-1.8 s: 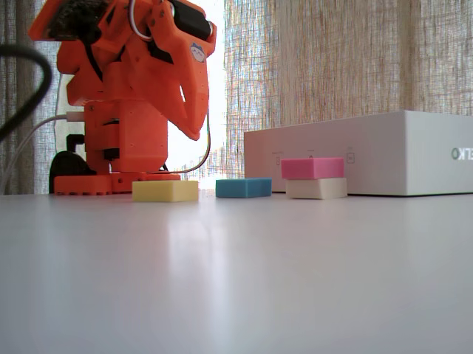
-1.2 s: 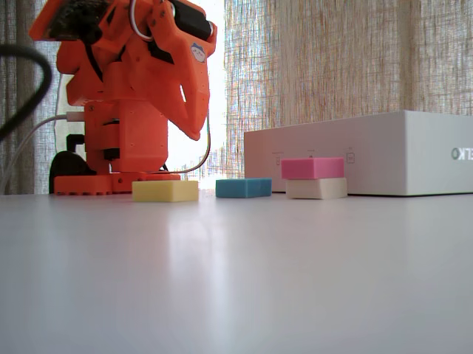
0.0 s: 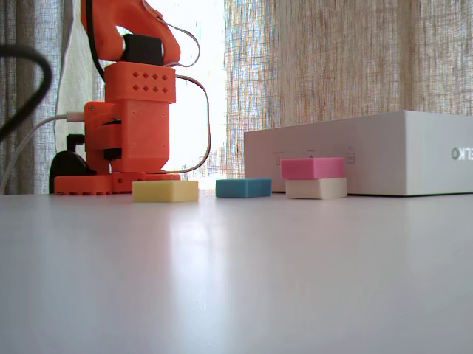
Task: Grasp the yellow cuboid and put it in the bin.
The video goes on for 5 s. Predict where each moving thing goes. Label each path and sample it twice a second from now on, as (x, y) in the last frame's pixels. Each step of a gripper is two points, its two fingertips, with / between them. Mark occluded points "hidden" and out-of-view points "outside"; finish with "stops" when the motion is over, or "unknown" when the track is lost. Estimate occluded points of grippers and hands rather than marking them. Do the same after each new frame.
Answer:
yellow cuboid: (166, 191) (166, 191) (166, 191) (166, 191) (179, 163) (197, 128) (241, 84) (361, 21) hidden hidden hidden
orange gripper: outside (196, 77)/(134, 18) (179, 153)/(127, 135) (184, 181)/(144, 180) (194, 158)/(169, 158) (203, 127)/(194, 126) (238, 89)/(247, 83) (346, 53)/(384, 19) (337, 110)/(403, 38) outside (202, 135)/(205, 131)

